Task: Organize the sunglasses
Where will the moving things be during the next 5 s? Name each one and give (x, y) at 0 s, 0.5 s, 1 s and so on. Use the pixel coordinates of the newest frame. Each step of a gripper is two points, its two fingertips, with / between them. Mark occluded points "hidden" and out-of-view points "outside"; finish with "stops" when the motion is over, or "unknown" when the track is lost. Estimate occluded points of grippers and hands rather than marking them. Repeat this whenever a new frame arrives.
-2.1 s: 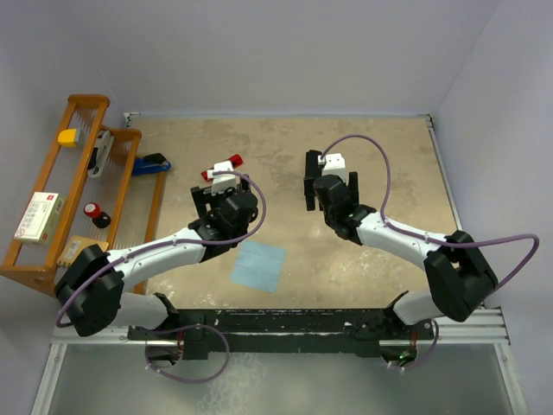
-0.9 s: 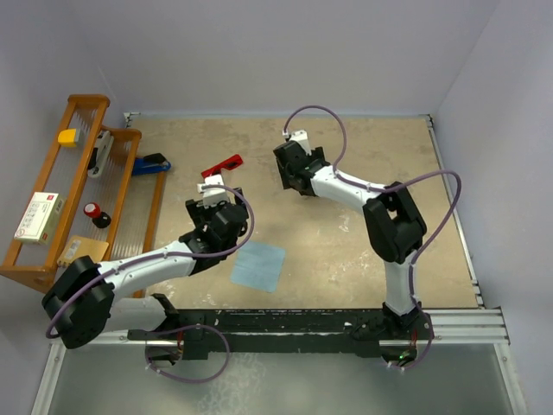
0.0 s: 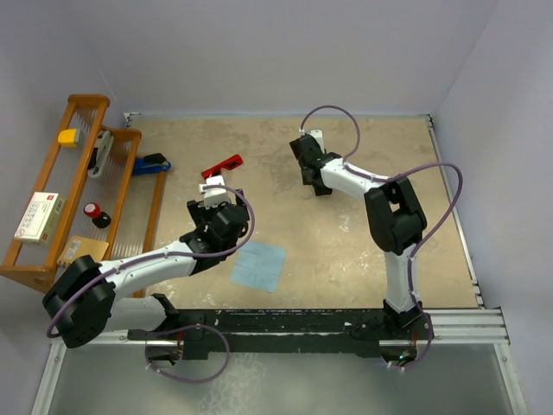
black glasses case: (318, 172) (318, 172) (320, 172) (322, 171) (323, 170) (324, 170) (324, 170) (322, 171) (317, 173) (305, 181) (292, 189)
robot's left gripper: (205, 207)/(236, 200) (207, 208)/(238, 201) (208, 208)/(238, 202) (208, 209)/(239, 202) (208, 209)/(239, 202) (209, 208)/(240, 202) (209, 208)/(240, 202) (209, 209)/(240, 202) (211, 209)/(241, 202) (216, 210)/(246, 205) (217, 210)/(247, 205)
robot's right gripper: (314, 178)/(323, 177) (313, 178)/(329, 175) (318, 178)/(332, 176) (318, 173)/(326, 172) (326, 173)/(326, 173) (320, 173)/(337, 172) (317, 178)/(336, 175) (319, 180)/(333, 178) (313, 184)/(326, 182) (291, 200)/(304, 197) (289, 201)/(302, 198)

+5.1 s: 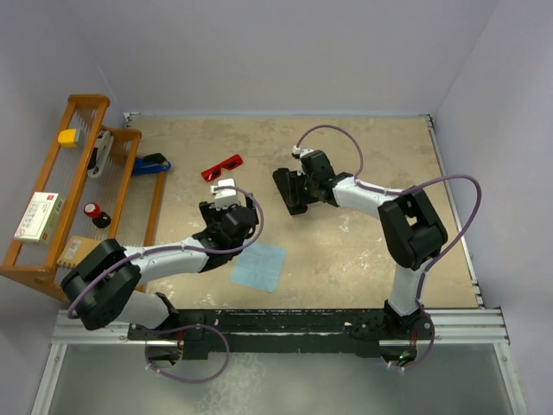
black glasses case: (289, 191) (288, 199) (289, 202) (291, 204) (292, 204) (293, 204) (294, 204) stops
robot's left gripper: (218, 210)/(248, 205) (230, 213)/(258, 210) (247, 207)/(255, 206) (264, 195)/(265, 194) (280, 203)/(281, 203) (283, 202)/(284, 202) (284, 203)/(285, 203) (284, 204)/(285, 204) (284, 204)/(285, 204) (284, 204)/(285, 204) (290, 197)/(291, 197)
robot's right gripper: (289, 201)/(302, 199) (289, 211)/(302, 207) (290, 214)/(303, 211) (290, 214)/(303, 210) (291, 214)/(304, 210) (291, 214)/(304, 211) (291, 214)/(304, 210) (290, 213)/(303, 210) (294, 209)/(307, 207) stops

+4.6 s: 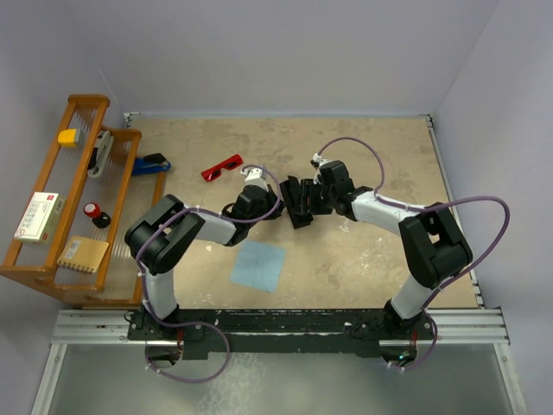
robot's left gripper: (285, 205)/(286, 204) (291, 196)/(292, 196) (295, 198)/(296, 198) (294, 202)/(295, 202) (294, 202)/(295, 202) (283, 207)/(284, 207) (268, 201)/(269, 200) stops
robot's right gripper: (295, 210)/(307, 210) (295, 210)/(308, 210) (299, 209)/(312, 208) (302, 208)/(318, 206) (299, 212)/(316, 208) (298, 209)/(314, 203) (296, 211)/(311, 204) (301, 211)/(309, 207) (303, 209)/(308, 206) (307, 206)/(310, 205) (327, 203)/(330, 202)

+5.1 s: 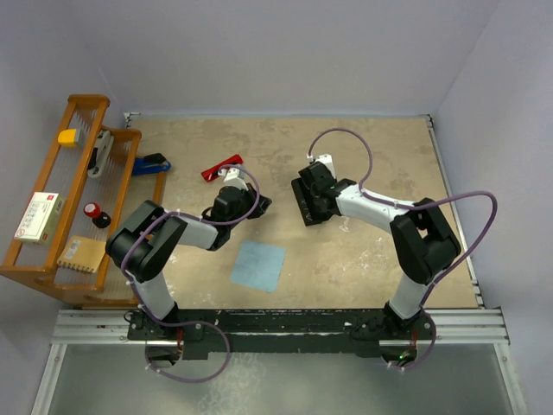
black glasses case: (308, 201) (315, 199) (316, 197) (313, 196) (312, 197) (312, 197) (312, 197) (309, 199) (305, 201) (301, 202) (295, 202)
robot's left gripper: (270, 201)/(271, 201) (270, 201)/(271, 201) (270, 202)/(271, 201) (270, 202)/(271, 202) (271, 202)/(272, 202) (270, 203)/(272, 202) (270, 200)/(272, 200) (269, 202)/(270, 202) (269, 202)/(270, 202) (263, 202)/(264, 201) (254, 205)/(255, 205)
robot's right gripper: (328, 203)/(331, 203) (325, 207)/(327, 207) (324, 206)/(328, 205) (326, 205)/(329, 204) (326, 208)/(330, 207) (326, 201)/(329, 200) (320, 206)/(320, 206) (312, 213)/(312, 213) (304, 217)/(304, 217) (291, 215)/(291, 215) (284, 211)/(284, 211)

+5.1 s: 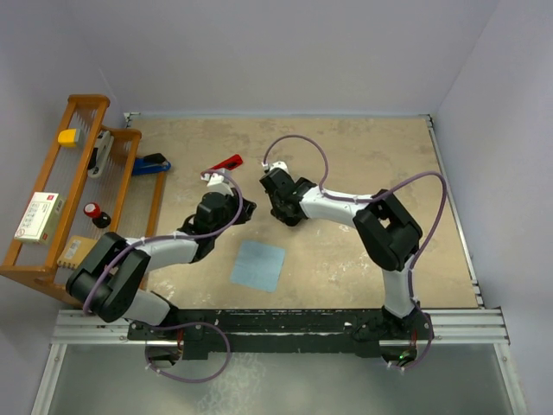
black glasses case: (294, 201) (286, 197) (283, 194) (281, 193) (282, 195) (282, 195) (287, 200) stops
robot's left gripper: (254, 205)/(255, 205) (249, 208)/(250, 208) (246, 210)/(247, 210) (246, 211)/(247, 211) (246, 213)/(248, 212) (247, 214)/(248, 213) (248, 213)/(249, 213) (248, 212)/(250, 212) (248, 213)/(250, 213) (240, 220)/(243, 220) (237, 230)/(241, 230)
robot's right gripper: (283, 210)/(283, 210) (272, 203)/(272, 203) (262, 195)/(262, 195) (264, 195)/(264, 195) (288, 192)/(288, 192) (294, 192)/(294, 192) (299, 197)/(299, 197) (297, 201)/(297, 201) (301, 188)/(304, 188) (302, 211)/(305, 210) (295, 245)/(300, 243)

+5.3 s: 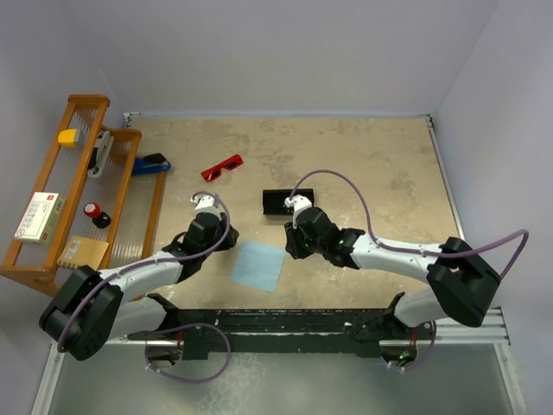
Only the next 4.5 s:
robot's left gripper: (232, 234)/(238, 233) (229, 239)/(235, 237) (229, 236)/(235, 235) (229, 236)/(235, 235) (230, 236)/(236, 235) (238, 240)/(244, 240) (240, 240)/(247, 240) (245, 240)/(248, 240) stops
robot's right gripper: (286, 248)/(291, 246) (282, 257)/(287, 254) (279, 256)/(285, 253) (277, 255)/(279, 254) (282, 253)/(282, 253) (280, 247)/(280, 247) stops

